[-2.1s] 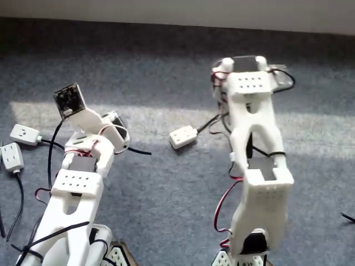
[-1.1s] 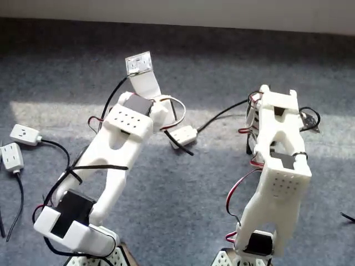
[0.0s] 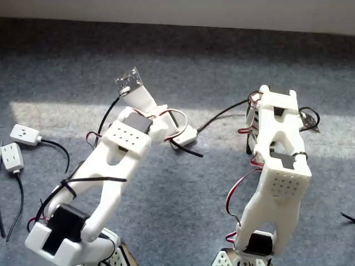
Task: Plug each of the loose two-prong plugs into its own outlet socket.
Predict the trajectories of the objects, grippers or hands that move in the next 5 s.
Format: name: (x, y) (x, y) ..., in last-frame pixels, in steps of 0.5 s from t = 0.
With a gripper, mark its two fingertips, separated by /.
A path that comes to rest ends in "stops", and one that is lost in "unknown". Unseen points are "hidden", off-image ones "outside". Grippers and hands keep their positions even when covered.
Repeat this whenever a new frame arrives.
white outlet socket with black cord: (185, 136) (185, 136) (185, 136) (185, 136) (185, 136) (182, 136) (178, 137) (175, 137) stops
white two-prong plug with black cord: (166, 137) (168, 136) (176, 136) (175, 138) (174, 140) (172, 141) (167, 141) (163, 141) (162, 139) (163, 136) (167, 144)
left gripper: (162, 136)/(168, 132) (164, 136)/(170, 131) (171, 136)/(177, 131) (171, 138)/(177, 133) (170, 139)/(177, 135) (168, 140)/(174, 136) (163, 140)/(170, 136) (159, 140)/(165, 136) (158, 139)/(164, 134) (159, 136)/(165, 132) (160, 137)/(170, 132)

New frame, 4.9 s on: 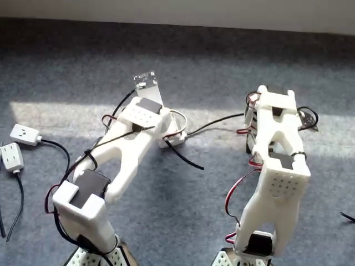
white outlet socket with black cord: (174, 138) (177, 144) (177, 144) (177, 144) (177, 144) (176, 144) (174, 145) stops
white two-prong plug with black cord: (165, 140) (171, 160) (171, 160) (171, 160) (171, 160) (171, 161) (169, 162) (168, 163) stops
left gripper: (161, 139)/(168, 135) (157, 127)/(180, 120) (154, 99)/(185, 90) (106, 119)/(135, 116) (104, 130)/(131, 121) (103, 131)/(127, 121) stops
right gripper: (254, 149)/(271, 155) (254, 149)/(271, 155) (254, 149)/(271, 155) (254, 149)/(271, 155) (257, 141)/(274, 149) (247, 137)/(265, 142) (214, 140)/(234, 136) (180, 143)/(203, 131) (182, 158)/(202, 145) (179, 155)/(197, 143) (177, 151)/(191, 141)

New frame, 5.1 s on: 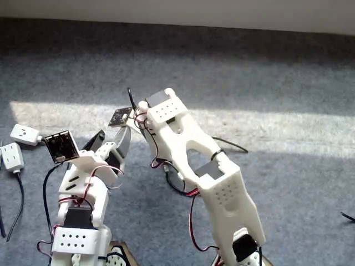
white outlet socket with black cord: (173, 145) (175, 134) (173, 132) (172, 132) (171, 127) (172, 103) (195, 74) (197, 73) stops
white two-prong plug with black cord: (166, 162) (169, 151) (167, 148) (164, 149) (161, 142) (156, 108) (181, 85) (186, 85) (192, 85) stops
left gripper: (103, 130)/(128, 121) (102, 129)/(127, 120) (102, 129)/(127, 120) (102, 129)/(127, 120) (102, 129)/(127, 120) (103, 129)/(128, 120) (106, 129)/(131, 121) (108, 129)/(133, 123) (115, 131)/(143, 129) stops
right gripper: (176, 151)/(189, 140) (179, 140)/(189, 131) (181, 137)/(190, 128) (180, 137)/(188, 129) (181, 134)/(189, 127) (188, 116)/(195, 113) (226, 80)/(234, 80) (247, 77)/(260, 78) (309, 75)/(329, 81) outside outside

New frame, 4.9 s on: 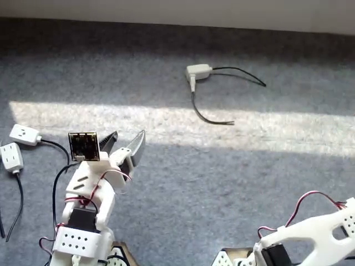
white outlet socket with black cord: hidden hidden hidden hidden hidden (318, 33) (212, 73) (185, 135) (194, 143) (190, 157) (187, 158)
right gripper: outside outside outside outside outside (307, 39)/(325, 44) (204, 82)/(223, 80) (178, 146)/(196, 139) (187, 151)/(202, 145) (184, 163)/(199, 157) (181, 163)/(199, 157)

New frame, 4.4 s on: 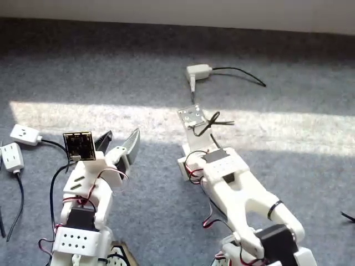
white outlet socket with black cord: (190, 157) (188, 158) (186, 158) (183, 159) (181, 161) (179, 163) stops
left gripper: (111, 131)/(138, 128) (111, 131)/(138, 128) (111, 131)/(138, 128) (108, 131)/(135, 128) (91, 132)/(119, 126) (75, 133)/(103, 123) (38, 139)/(64, 134) (4, 145)/(29, 144) outside outside outside
right gripper: (184, 163)/(199, 157) (182, 163)/(199, 157) (179, 163)/(198, 156) (180, 163)/(201, 156) (194, 165)/(215, 160) (208, 167)/(230, 164) (210, 168)/(233, 165) stops

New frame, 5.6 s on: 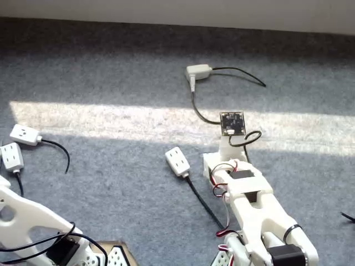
white two-prong plug with black cord: hidden hidden hidden hidden (88, 162) (130, 196) (137, 195) (137, 191) (138, 189) (139, 190) (141, 191)
left gripper: outside outside outside outside (86, 159)/(93, 166) (128, 192)/(134, 199) (132, 192)/(137, 199) (132, 189)/(137, 196) (134, 187)/(139, 194) (136, 187)/(141, 194) (139, 187)/(144, 194)
right gripper: (210, 168)/(233, 165) (210, 168)/(233, 165) (210, 168)/(233, 165) (210, 168)/(233, 165) (212, 168)/(235, 165) (220, 166)/(243, 165) stops

